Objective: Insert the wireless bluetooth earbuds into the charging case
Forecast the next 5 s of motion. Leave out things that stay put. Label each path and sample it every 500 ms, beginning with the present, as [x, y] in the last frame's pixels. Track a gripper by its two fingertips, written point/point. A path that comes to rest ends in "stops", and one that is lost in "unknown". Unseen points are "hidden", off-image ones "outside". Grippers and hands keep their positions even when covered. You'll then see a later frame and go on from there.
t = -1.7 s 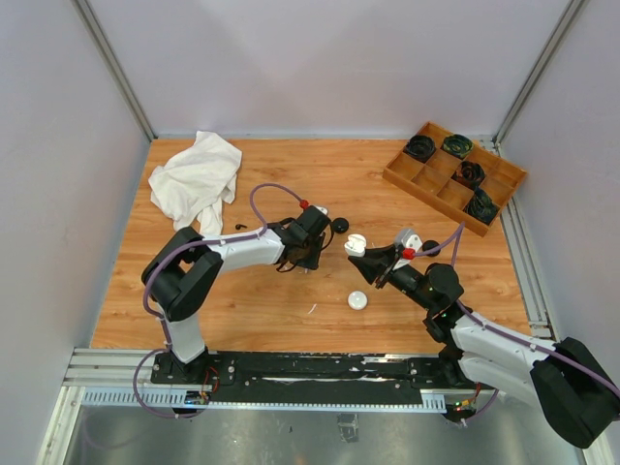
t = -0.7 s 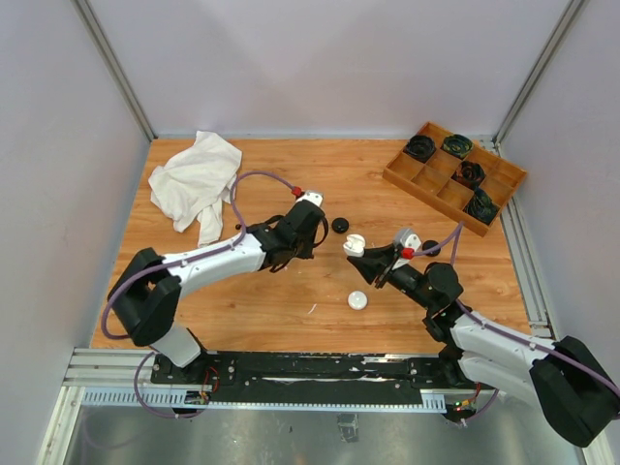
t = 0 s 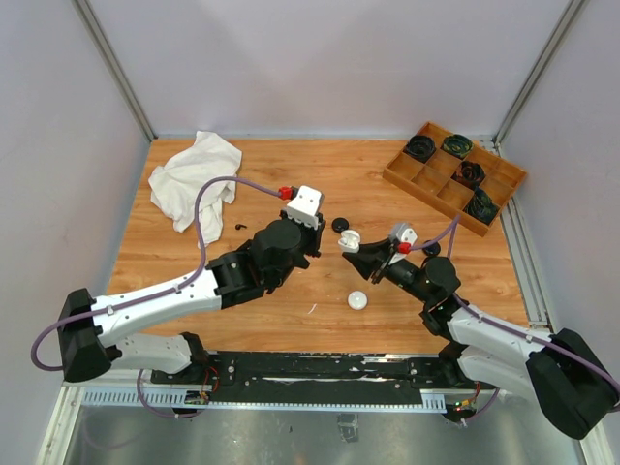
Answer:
robot's left gripper: [319, 217]/[325, 219] [337, 220]/[342, 223] [350, 226]/[354, 229] [354, 229]/[358, 232] [351, 229]/[356, 233] [350, 230]/[355, 234] [349, 232]/[355, 236] [344, 234]/[359, 244] [347, 231]/[364, 244] [352, 233]/[367, 246] [339, 229]/[357, 240]

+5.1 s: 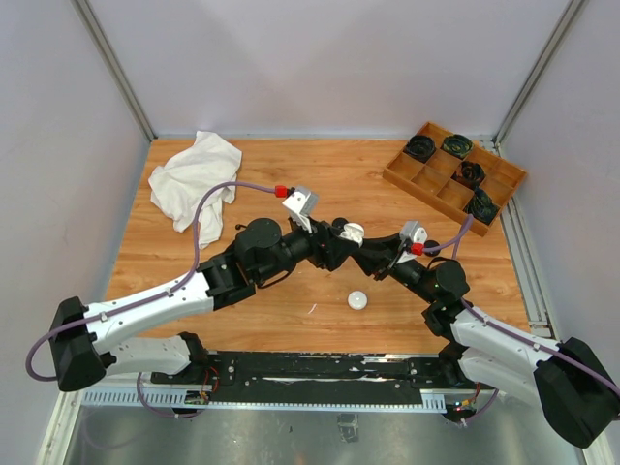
white charging case: [354, 233] [354, 234] [354, 234] [350, 238] [346, 243] [344, 247] [339, 251] [334, 264] [330, 287] [329, 300] [330, 302]
robot's left gripper: [340, 230]/[358, 242] [348, 240]/[362, 250] [354, 238]/[368, 250] [331, 220]/[347, 232] [338, 230]/[351, 243] [341, 234]/[350, 246] [333, 230]/[343, 243] [289, 234]/[313, 240] [258, 254]/[288, 252] stops
robot's right gripper: [346, 245]/[350, 239] [346, 245]/[350, 239] [346, 245]/[350, 239] [343, 249]/[347, 243] [339, 255]/[342, 248] [337, 257]/[340, 250] [334, 257]/[337, 251] [337, 271]/[340, 266] [334, 299]/[338, 296] [333, 316]/[339, 312] [332, 301]/[347, 288]

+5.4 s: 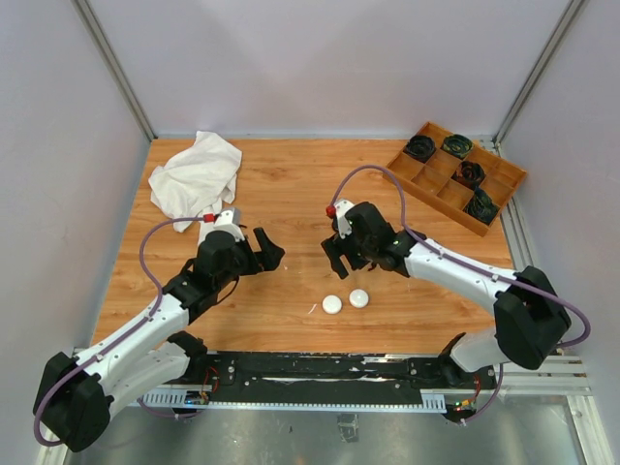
black charging case: hidden [340, 225] hidden hidden hidden hidden hidden hidden hidden [302, 246] [298, 230]
robot's left gripper: [254, 253]/[282, 249] [257, 255]/[284, 251] [259, 257]/[286, 254] [259, 257]/[286, 254] [261, 252]/[288, 250] [271, 245]/[293, 247] [292, 247]/[304, 254] [303, 254]/[309, 259] [305, 254]/[307, 256] [295, 244]/[298, 248] [291, 227]/[293, 233]
robot's right gripper: [334, 266]/[356, 249] [332, 238]/[356, 227] [330, 229]/[350, 221] [332, 230]/[345, 223] [324, 238]/[336, 229] [308, 254]/[315, 237] [316, 265]/[315, 245] [311, 267]/[307, 247] [312, 270]/[307, 246] [315, 259]/[320, 229] [311, 254]/[320, 228]

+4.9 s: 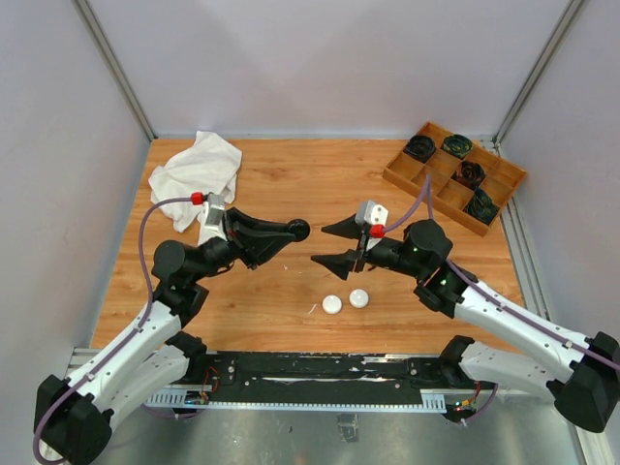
black charging case: [298, 230] [295, 232] [296, 232] [299, 232] [299, 237] [303, 242] [307, 247] [311, 252] [314, 253] [312, 250] [311, 248]
robot's left gripper: [291, 227]/[294, 233] [288, 229]/[290, 236] [291, 229]/[292, 236] [294, 230]/[295, 237] [293, 235]/[294, 242] [290, 225]/[297, 249] [297, 224]/[306, 251] [306, 239]/[309, 257] [309, 250]/[310, 256] [306, 244]/[307, 251] [309, 244]/[309, 251]
robot's right gripper: [311, 255]/[320, 229] [302, 245]/[307, 225] [298, 243]/[300, 227] [297, 242]/[297, 231] [299, 245]/[299, 236] [309, 249]/[310, 240] [314, 258]/[314, 249] [313, 260]/[313, 251] [313, 261]/[312, 253] [312, 262]/[312, 249] [310, 257]/[309, 247]

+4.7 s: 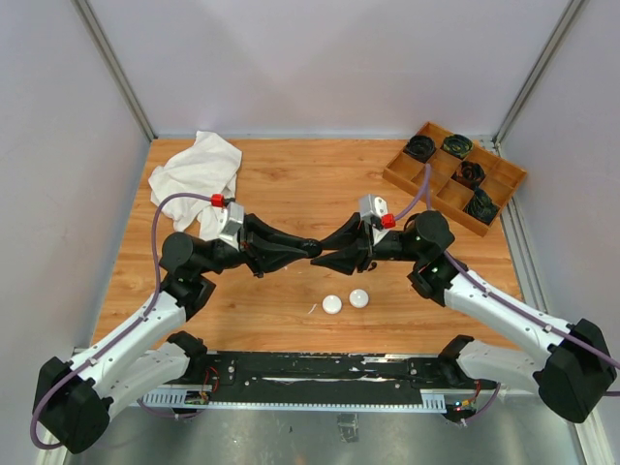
black charging case: [311, 248] [310, 249] [310, 249] [311, 248] [314, 250] [322, 251] [331, 253] [334, 253] stops
robot's left gripper: [307, 244]/[307, 250] [309, 244]/[309, 251] [306, 233]/[309, 257] [304, 224]/[311, 247] [303, 217]/[313, 238] [284, 214]/[304, 224] [252, 229]/[276, 224] [244, 215]/[268, 206] [245, 219]/[268, 210] [246, 224]/[269, 216] [242, 228]/[266, 220]
robot's right gripper: [311, 260]/[311, 247] [310, 257]/[310, 248] [310, 257]/[310, 248] [310, 257]/[310, 248] [312, 262]/[312, 254] [320, 261]/[322, 253] [329, 263]/[332, 256] [333, 263]/[336, 257] stops

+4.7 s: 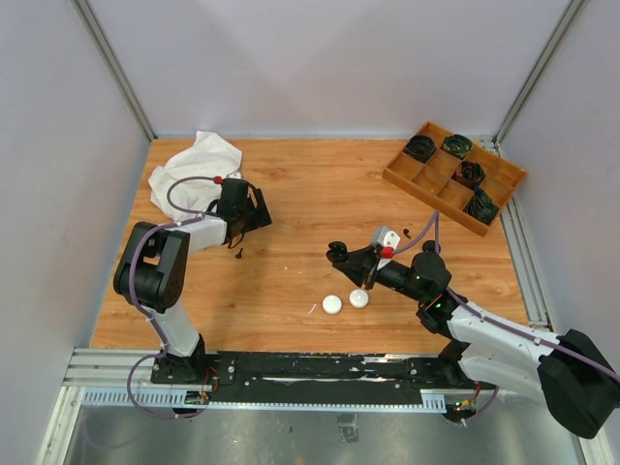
robot's left gripper: [245, 225]/[268, 217] [240, 221]/[264, 213] [230, 217]/[247, 212] [234, 223]/[244, 222] [233, 225]/[243, 224] [234, 226]/[242, 225] [236, 226]/[242, 225] [257, 235]/[262, 235] [281, 220]/[287, 220] [299, 226]/[305, 227] [317, 221]/[323, 223]

